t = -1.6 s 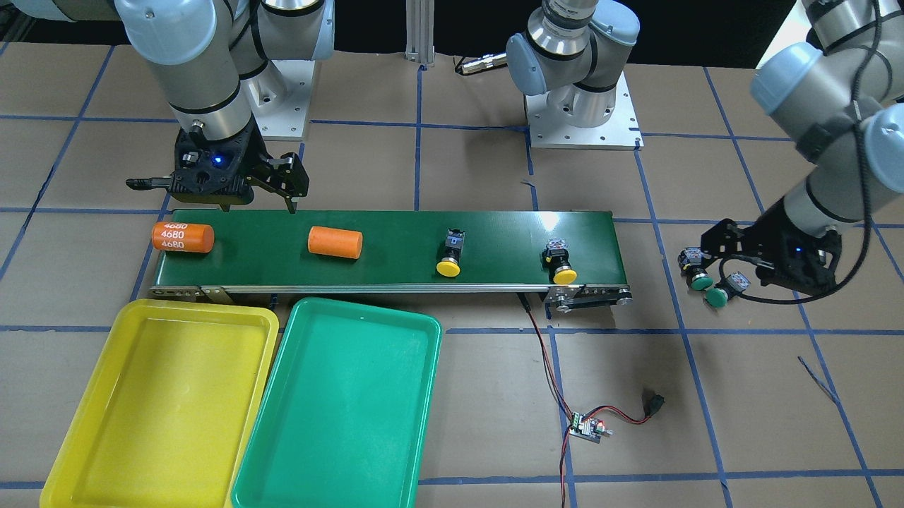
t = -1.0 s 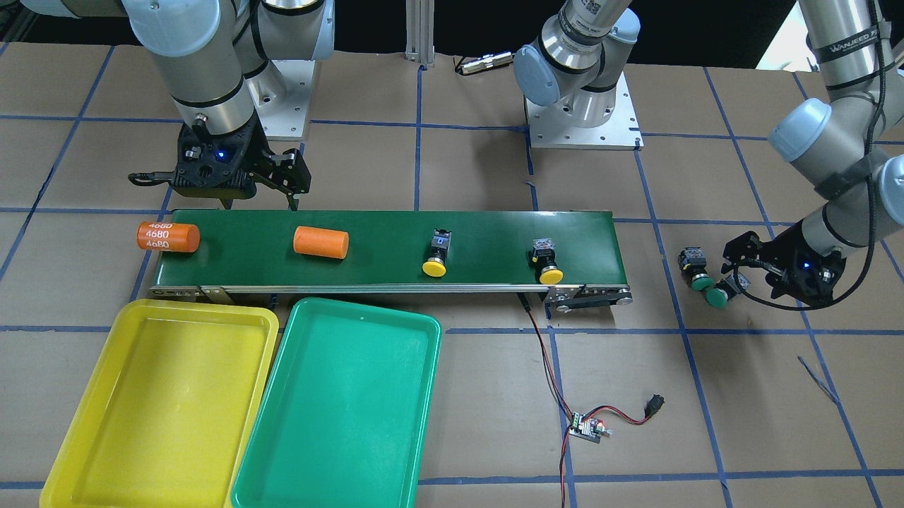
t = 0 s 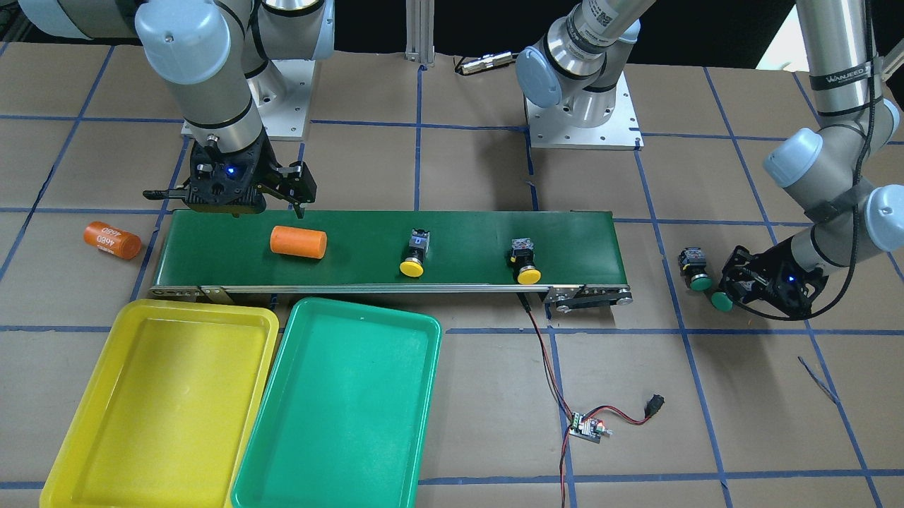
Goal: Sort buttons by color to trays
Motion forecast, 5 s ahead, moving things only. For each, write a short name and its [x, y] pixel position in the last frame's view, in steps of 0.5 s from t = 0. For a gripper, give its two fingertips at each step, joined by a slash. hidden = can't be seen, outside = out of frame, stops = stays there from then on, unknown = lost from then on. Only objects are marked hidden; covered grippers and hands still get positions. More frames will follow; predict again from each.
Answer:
plain orange cylinder: [298, 243] [288, 243] [277, 243] [266, 243] [256, 244] [245, 244] [234, 243] [224, 242] [214, 241] [204, 241] [194, 240]
yellow push button: [415, 254] [404, 254] [393, 254] [384, 254] [374, 254] [363, 254] [352, 254] [342, 254] [333, 254] [325, 255] [319, 256]
yellow push button: [524, 262] [514, 262] [504, 262] [494, 262] [484, 262] [474, 262] [462, 262] [452, 262] [443, 262] [434, 262] [425, 262]
green push button: [730, 292] [739, 292] [727, 287] [679, 274] [631, 261] [595, 253] [584, 253] [574, 252] [564, 251] [555, 251] [546, 251]
robot's left gripper: [745, 299]/[719, 283] [759, 296]/[736, 284] [743, 282]/[716, 278] [663, 262]/[636, 262] [620, 246]/[595, 246] [611, 244]/[585, 247] [653, 250]/[604, 256] [733, 260]/[683, 257] [726, 270]/[680, 264] [717, 272]/[677, 265] [704, 274]/[685, 270]
robot's right gripper: [300, 214]/[243, 213] [303, 224]/[246, 223] [312, 230]/[256, 230] [316, 229]/[261, 230] [310, 232]/[256, 231] [308, 234]/[255, 234] [310, 237]/[256, 236] [325, 239]/[272, 239] [344, 240]/[293, 239] [346, 242]/[298, 241] [334, 247]/[312, 247]

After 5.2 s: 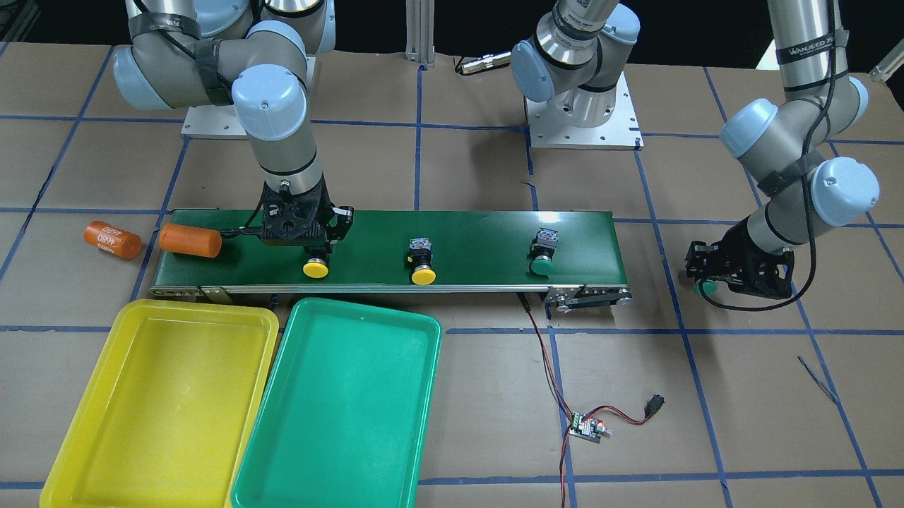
plain orange cylinder: [189, 240] [182, 240] [176, 240] [168, 238] [159, 234] stops
yellow push button: [316, 257] [250, 283] [184, 308] [150, 324] [146, 330] stops
yellow push button: [421, 262] [413, 262] [406, 262] [397, 262] [386, 262] [375, 262] [365, 262] [355, 262] [347, 262] [302, 282] [247, 307]
green push button: [542, 251] [536, 251] [529, 251] [520, 252] [510, 252] [500, 253] [490, 253] [481, 253] [472, 253] [464, 253] [456, 253]
green push button: [705, 274] [656, 265] [606, 257] [576, 253] [564, 254] [552, 254] [542, 254] [533, 254] [525, 254] [517, 254] [510, 254]
robot's left gripper: [707, 276]/[688, 273] [686, 283]/[664, 280] [600, 262]/[578, 260] [581, 253]/[555, 251] [622, 257]/[568, 253] [692, 248]/[631, 242] [702, 237]/[639, 231] [665, 239]/[602, 231] [641, 233]/[579, 225] stops
robot's right gripper: [329, 249]/[311, 249] [283, 272]/[263, 271] [173, 309]/[151, 309] [146, 333]/[118, 336] [152, 332]/[100, 338] [190, 307]/[132, 313] [282, 270]/[228, 276] [359, 247]/[311, 253] [365, 251]/[323, 256] [344, 261]/[320, 264] [264, 293]/[237, 295]

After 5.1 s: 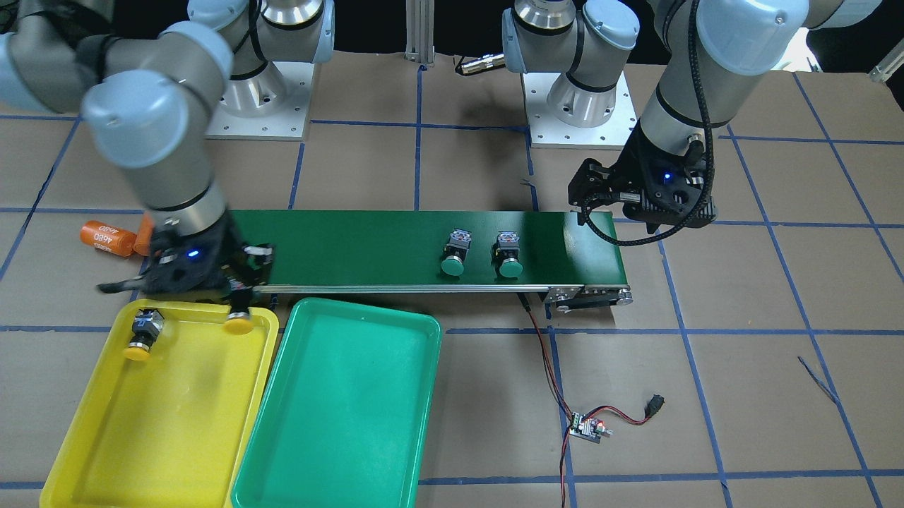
yellow push button: [239, 310] [216, 323] [193, 336] [170, 348] stops
green push button: [455, 253] [445, 253] [434, 253] [424, 253] [415, 253] [405, 253] [396, 253] [386, 257] [375, 262] [365, 266] [345, 307]
green push button: [509, 254] [498, 254] [488, 254] [478, 254] [468, 254] [459, 254] [449, 254] [440, 254] [430, 254] [420, 254] [410, 254]
robot's right gripper: [244, 300]/[217, 302] [165, 327]/[137, 331] [170, 329]/[127, 337] [177, 322]/[125, 330] [213, 304]/[160, 310] [300, 276]/[250, 279] [382, 249]/[337, 247] [399, 248]/[359, 244] [393, 250]/[364, 246] [379, 262]/[356, 260] [336, 313]/[308, 312]

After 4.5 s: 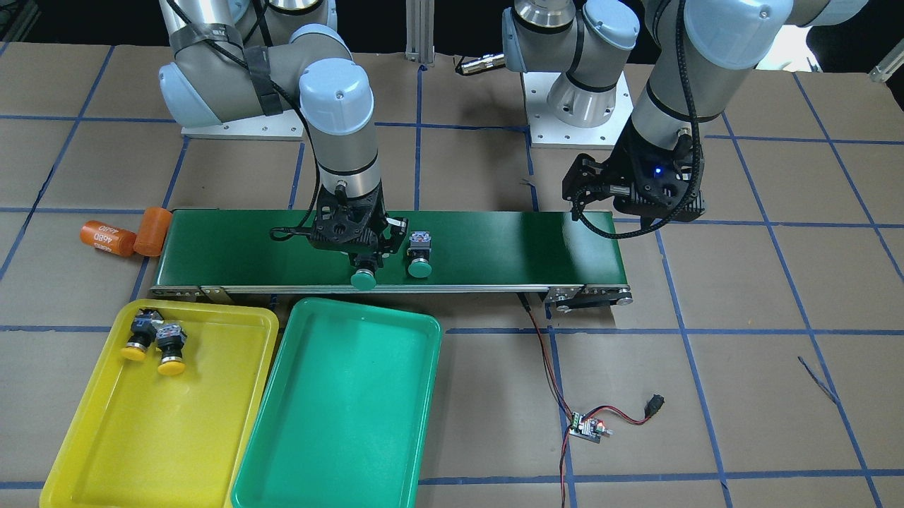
green push button: [364, 267] [344, 309] [324, 351] [315, 371] [315, 371] [315, 371] [315, 371] [315, 371] [312, 368] [308, 363] [307, 361]
green push button: [420, 254] [409, 254] [399, 254] [389, 254] [379, 254] [371, 255] [362, 264] [342, 300] [354, 338] [389, 376] [400, 388]
robot's right gripper: [379, 263]/[355, 261] [333, 316]/[305, 314] [326, 327]/[275, 324] [337, 309]/[281, 306] [388, 266]/[339, 262] [389, 252]/[347, 249] [379, 257]/[357, 256] [364, 283]/[340, 282] [332, 335]/[304, 335] [337, 338]/[291, 337] [331, 328]/[280, 327]

